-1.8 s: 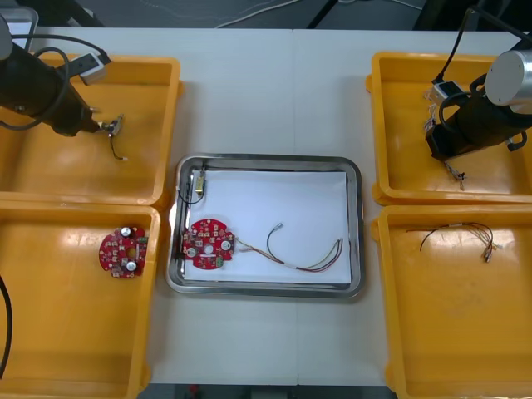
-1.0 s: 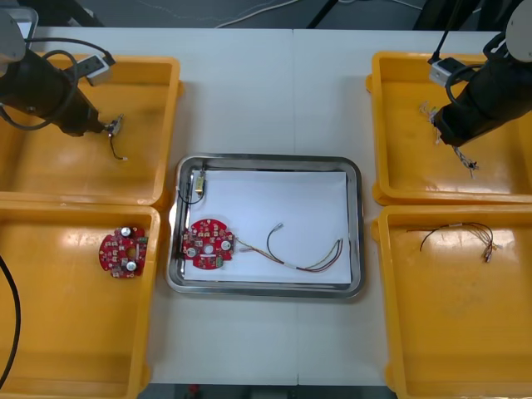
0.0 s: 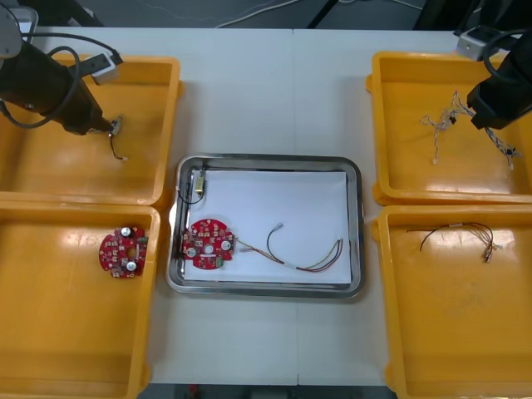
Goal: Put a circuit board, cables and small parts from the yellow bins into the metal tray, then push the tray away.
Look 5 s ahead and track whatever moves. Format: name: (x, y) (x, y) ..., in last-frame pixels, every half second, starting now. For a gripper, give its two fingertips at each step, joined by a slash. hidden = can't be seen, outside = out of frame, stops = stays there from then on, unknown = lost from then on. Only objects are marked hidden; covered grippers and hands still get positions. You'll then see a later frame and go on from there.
twisted purple and white cable: (484, 129) (494, 96) (504, 64) (486, 75) (450, 116) (421, 148) stops
twisted purple and white cable: (443, 128) (450, 112) (458, 95) (452, 103) (438, 127) (427, 148) (427, 156) stops
small yellow solenoid with black wire: (90, 126) (90, 126) (90, 126) (89, 126) (89, 126) (88, 125) (87, 124) (88, 118) (91, 109) (94, 100) (116, 115)
robot's left gripper: (109, 127)/(97, 109) (102, 135)/(92, 116) (106, 135)/(96, 115) (105, 137)/(96, 117) (96, 133)/(91, 122) (98, 131)/(95, 125) (97, 133)/(94, 128) (100, 126)/(98, 120) (90, 121)/(90, 115) (110, 110)/(104, 105) (141, 135)/(133, 133)
robot's right gripper: (477, 125)/(478, 124) (480, 96)/(480, 96) (498, 69)/(499, 69) (523, 46)/(524, 46) (519, 48)/(530, 42) (511, 53)/outside (502, 97)/(527, 84) (481, 118)/(501, 100) (450, 131)/(465, 111) (427, 146)/(442, 128) (416, 161)/(429, 143)

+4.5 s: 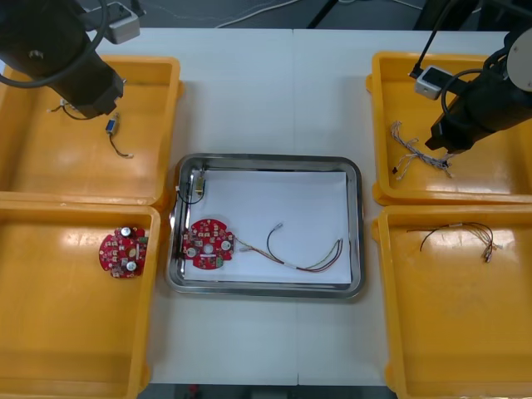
twisted purple and white cable: (421, 150) (421, 150) (421, 150) (421, 150) (424, 153) (445, 155) (484, 142) (497, 102) (503, 67) (436, 137) (436, 137)
twisted purple and white cable: (427, 160) (427, 160) (427, 160) (427, 160) (422, 158) (432, 155) (466, 150) (476, 111) (480, 78) (434, 134) (434, 134)
small yellow solenoid with black wire: (94, 100) (116, 115) (139, 131) (161, 146) (125, 136) (129, 136) stops
robot's left gripper: (110, 110)/(104, 105) (141, 135)/(133, 133) (179, 150)/(171, 149) (175, 143)/(167, 143) (140, 129)/(132, 128) (143, 131)/(135, 131) (147, 133)/(138, 132) stops
robot's right gripper: (427, 146)/(442, 128) (416, 161)/(429, 143) (417, 170)/(431, 153) (424, 164)/(427, 160) (427, 164)/(427, 163) (451, 159)/(451, 159) (484, 144)/(484, 144) (498, 102)/(499, 102) (506, 67)/(506, 67) (496, 76)/(519, 53) (491, 94)/(512, 74)

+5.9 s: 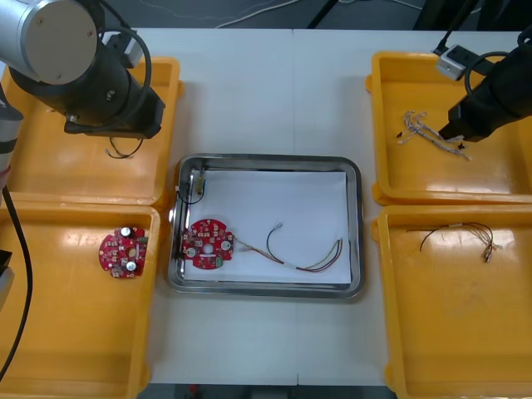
twisted purple and white cable: (436, 137) (436, 137) (436, 137) (436, 137) (436, 137) (435, 137) (434, 138) (445, 137) (465, 136) (486, 134) (496, 99)
twisted purple and white cable: (434, 134) (434, 134) (434, 134) (434, 134) (434, 134) (433, 134) (432, 134) (437, 133) (446, 132) (455, 131) (455, 103)
robot's right gripper: (442, 135)/(459, 120) (435, 143)/(453, 128) (432, 150)/(449, 135) (426, 151)/(443, 137) (416, 155)/(433, 141) (413, 154)/(430, 140) (422, 147)/(422, 147) (424, 155)/(424, 154) (444, 147)/(445, 147) (481, 141)/(481, 141) (495, 101)/(496, 101)

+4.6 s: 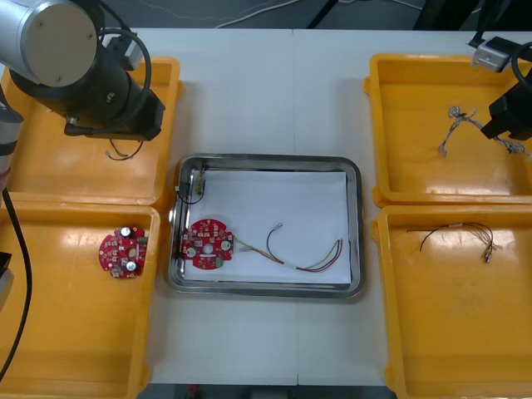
twisted purple and white cable: (490, 134) (497, 90) (509, 42) (499, 66) (474, 93) (450, 119) (436, 136) stops
twisted purple and white cable: (457, 131) (454, 96) (465, 72) (457, 86) (442, 97) (428, 108) (419, 115) stops
robot's right gripper: (485, 134)/(485, 134) (498, 94)/(499, 93) (523, 55)/(524, 55) (524, 54)/(530, 49) (518, 80)/outside (502, 114)/(521, 100) (456, 117)/(477, 104) (438, 127)/(460, 117) (426, 138)/(447, 129) (426, 150)/(447, 140) (419, 146)/(439, 136)

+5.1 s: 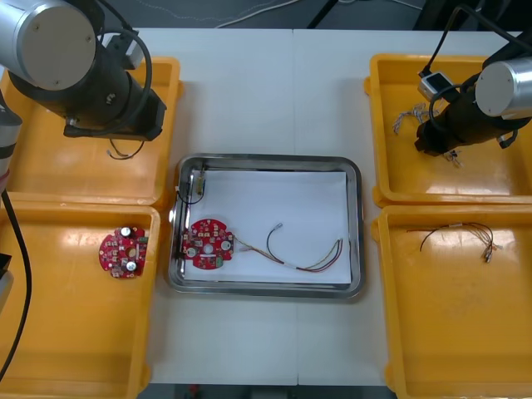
twisted purple and white cable: (436, 136) (435, 136) (435, 137) (443, 137) (464, 136) (480, 130) (479, 109) (466, 94) (398, 114) (334, 156) (321, 178)
twisted purple and white cable: (419, 115) (419, 116) (418, 117) (418, 121) (418, 129) (417, 136) stops
robot's right gripper: (418, 146)/(438, 137) (420, 145)/(434, 138) (426, 139)/(427, 139) (430, 142)/(430, 142) (450, 141)/(451, 141) (475, 133)/(475, 133) (480, 109)/(481, 109) (462, 99)/(462, 99) (391, 124)/(392, 123) (328, 168)/(329, 167) (303, 199)/(304, 198)

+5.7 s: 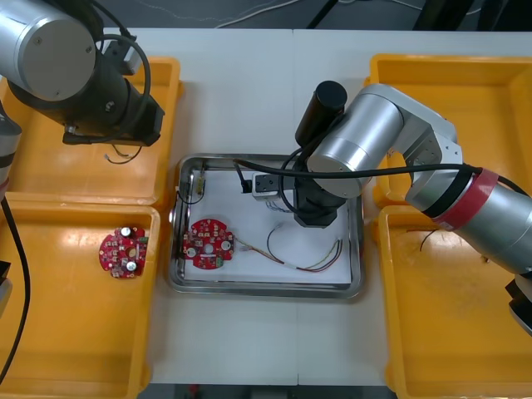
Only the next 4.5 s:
small yellow solenoid with black wire: (131, 144) (131, 144) (143, 150) (154, 155) (178, 169) (202, 183) (226, 196) (228, 195) stops
robot's left gripper: (146, 139)/(138, 138) (146, 139)/(138, 138) (146, 139)/(138, 139) (167, 150)/(159, 150) (185, 186)/(176, 187) (216, 195)/(208, 195) (237, 196)/(229, 196) (229, 190)/(223, 190) (241, 190)/(215, 191) (221, 168)/(191, 171)
robot's right gripper: (301, 218)/(300, 193) (306, 221)/(305, 195) (328, 206)/(333, 179) (368, 179)/(388, 159) (445, 183)/(474, 176) (510, 205)/outside (529, 228)/outside (529, 235)/outside (529, 236)/outside (519, 237)/outside

